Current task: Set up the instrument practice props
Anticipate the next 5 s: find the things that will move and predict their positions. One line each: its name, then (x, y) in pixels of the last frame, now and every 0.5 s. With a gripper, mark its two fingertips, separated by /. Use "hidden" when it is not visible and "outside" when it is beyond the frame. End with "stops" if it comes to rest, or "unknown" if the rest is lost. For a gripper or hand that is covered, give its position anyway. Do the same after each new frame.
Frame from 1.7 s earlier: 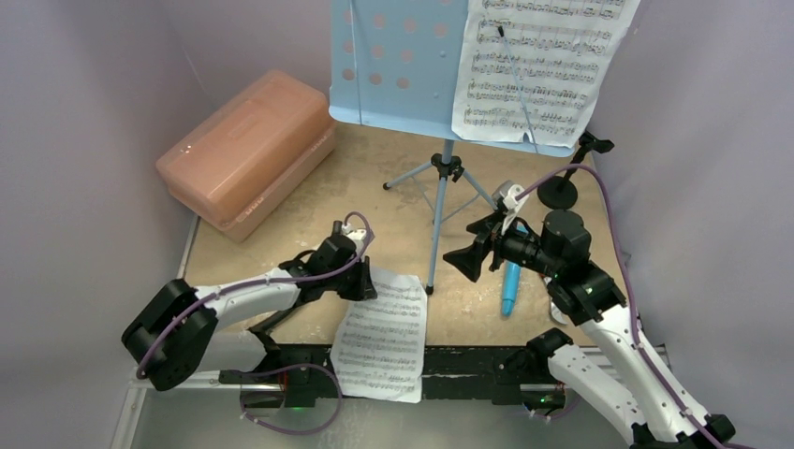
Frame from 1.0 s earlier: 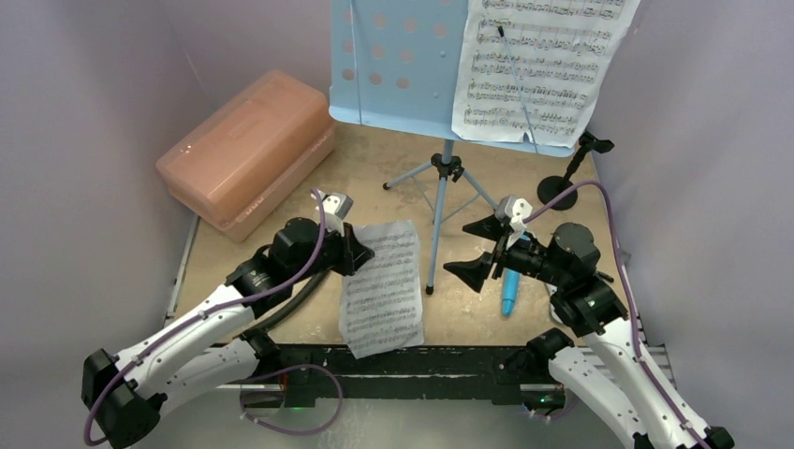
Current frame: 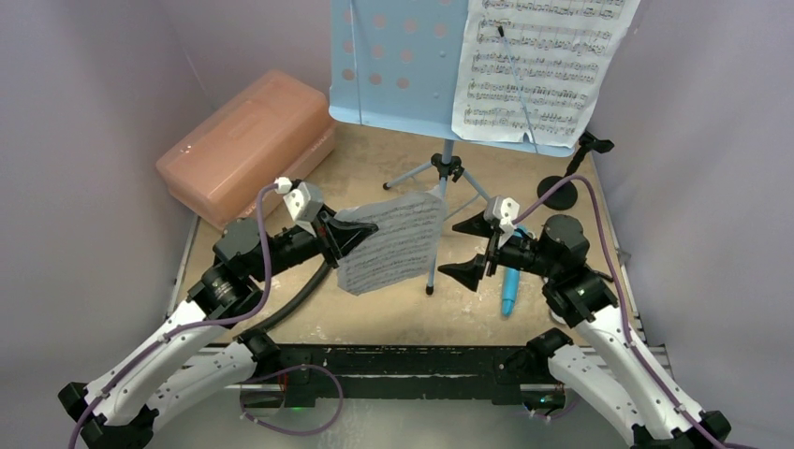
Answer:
sheet music page: (391, 241) (405, 238) (420, 236) (423, 235) (421, 235) (420, 236) (427, 231) (440, 224) (445, 218) (441, 213) (438, 207)
left gripper: (378, 229)/(377, 226) (391, 227)/(390, 223) (403, 225)/(402, 220) (406, 223)/(405, 218) (405, 224)/(398, 215) (401, 230)/(378, 212) (392, 232)/(368, 215) (382, 247)/(370, 220) (378, 255)/(373, 222) (381, 254)/(376, 221) (383, 253)/(380, 220)
right gripper: (438, 268)/(452, 227) (435, 261)/(453, 225) (432, 255)/(454, 224) (432, 248)/(446, 231) (433, 243)/(438, 240) (435, 244)/(437, 240) (438, 240)/(441, 236) (448, 233)/(450, 229) (453, 228)/(455, 224) (452, 224)/(455, 220) (452, 220)/(454, 216)

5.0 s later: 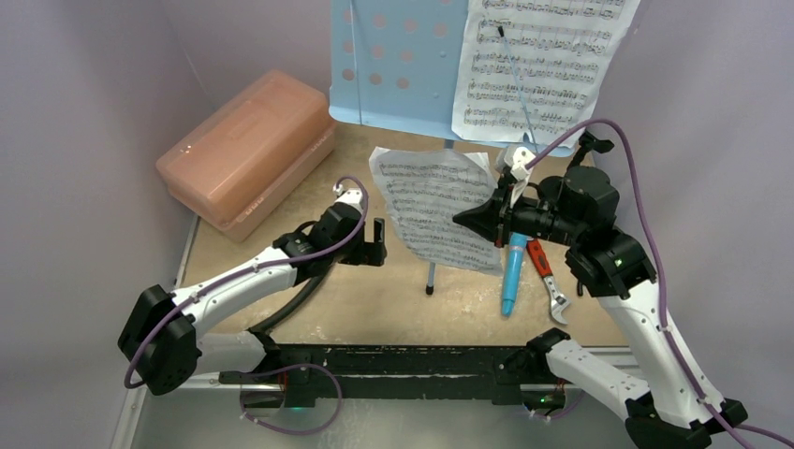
sheet music page: (438, 207) (441, 171) (444, 125) (448, 92) (452, 71) (454, 59) (457, 47) (463, 47) (466, 47) (462, 46) (456, 44)
left gripper: (383, 253)/(380, 220) (373, 236)/(368, 202) (362, 205)/(347, 168) (345, 171)/(321, 134) (337, 140)/(315, 111) (339, 114)/(324, 98) (341, 89)/(334, 85) (353, 62)/(347, 58) (361, 46)/(355, 43) (366, 40)/(361, 36) (366, 38)/(361, 34)
right gripper: (452, 220)/(454, 216) (453, 188)/(456, 184) (450, 147)/(453, 144) (451, 118)/(453, 114) (453, 93)/(456, 88) (455, 72)/(458, 68) (457, 52)/(460, 47) (465, 47)/(468, 42) (468, 43)/(472, 38) (466, 41)/(470, 36) (461, 41)/(464, 36)

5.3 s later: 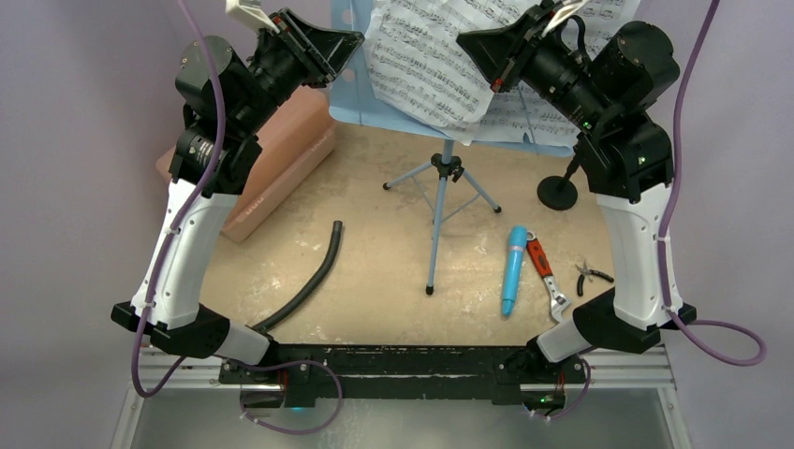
sheet music page: (450, 42) (450, 41) (444, 41) (440, 41) (435, 37) (427, 32) (416, 35) (406, 40) (400, 41) stops
right gripper: (455, 40)/(459, 35) (458, 36)/(461, 31) (453, 34)/(457, 30) (450, 33)/(454, 28) (448, 28)/(452, 23) (444, 23)/(447, 18) (432, 28)/(436, 23) (418, 34)/(422, 29) (413, 39)/(416, 34) (420, 41)/(425, 35) (437, 36)/(442, 30)

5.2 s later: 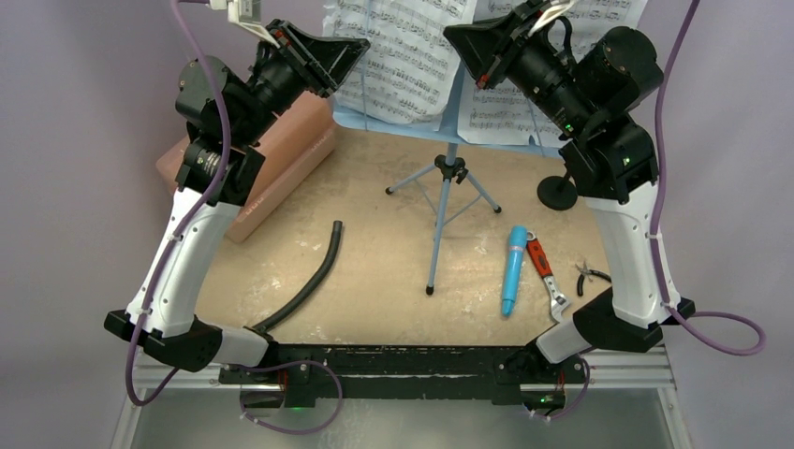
sheet music page: (397, 41) (391, 39) (388, 38) (385, 38) (380, 39) (375, 40) stops
left gripper: (370, 45)/(365, 40) (373, 49)/(368, 44) (372, 50)/(368, 45) (376, 51)/(372, 46) (382, 51)/(378, 46) (385, 53)/(380, 48) (380, 59)/(362, 53) (364, 65)/(333, 57) (350, 80)/(320, 76) (339, 111)/(313, 112) (334, 139)/(307, 142)
right gripper: (443, 32)/(447, 27) (438, 29)/(441, 24) (435, 26)/(438, 21) (431, 24)/(434, 19) (427, 22)/(431, 17) (425, 24)/(435, 16) (430, 34)/(459, 17) (438, 52)/(476, 25) (436, 96)/(475, 56) (430, 163)/(456, 110) (427, 226)/(439, 171)

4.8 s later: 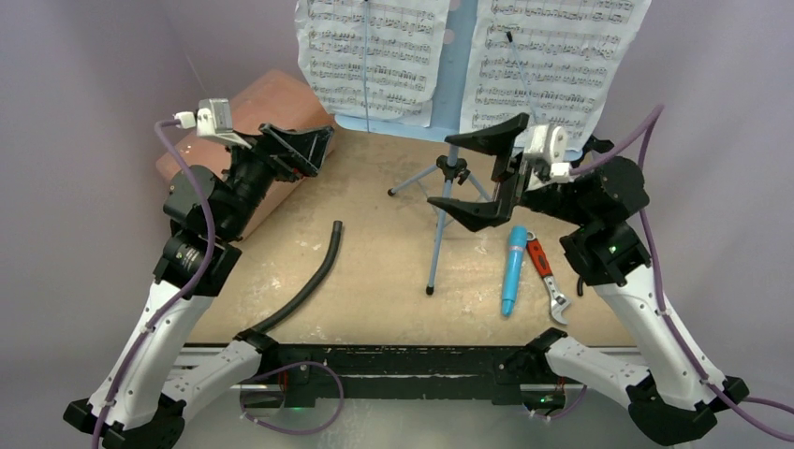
left gripper: (334, 128)/(310, 131) (338, 151)/(307, 145) (348, 172)/(308, 152) (357, 185)/(324, 162) (362, 190)/(331, 166) (366, 199)/(339, 172) (370, 207)/(346, 177) (372, 207)/(352, 176) (373, 205)/(356, 174) stops
right gripper: (427, 200)/(445, 139) (429, 242)/(443, 195) (430, 264)/(449, 231) (436, 245)/(464, 230) (452, 224)/(484, 212) (488, 190)/(514, 178) (521, 160)/(541, 146) (567, 149)/(582, 137) (587, 143)/(599, 133) stops

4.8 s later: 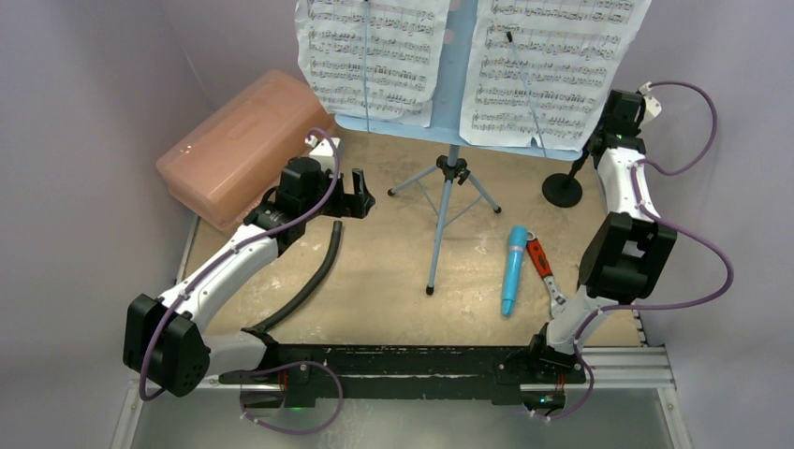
black microphone stand: (576, 169) (572, 166) (568, 164) (534, 195) (506, 242) (490, 257) (473, 272) (463, 282) stops
left gripper: (375, 201)/(357, 170) (375, 199)/(357, 168) (376, 197)/(357, 166) (378, 196)/(357, 165) (380, 196)/(355, 164) (398, 213)/(370, 180) (417, 231)/(386, 197) (439, 248)/(410, 215) (477, 267)/(450, 237) (495, 259)/(442, 215) (480, 269)/(451, 239)
right gripper: (589, 140)/(598, 133) (587, 143)/(595, 133) (583, 147)/(592, 135) (549, 172)/(565, 161) (517, 208)/(536, 205) (503, 214)/(522, 217) (488, 219)/(507, 230) (479, 220)/(501, 237) (482, 216)/(508, 235) stops

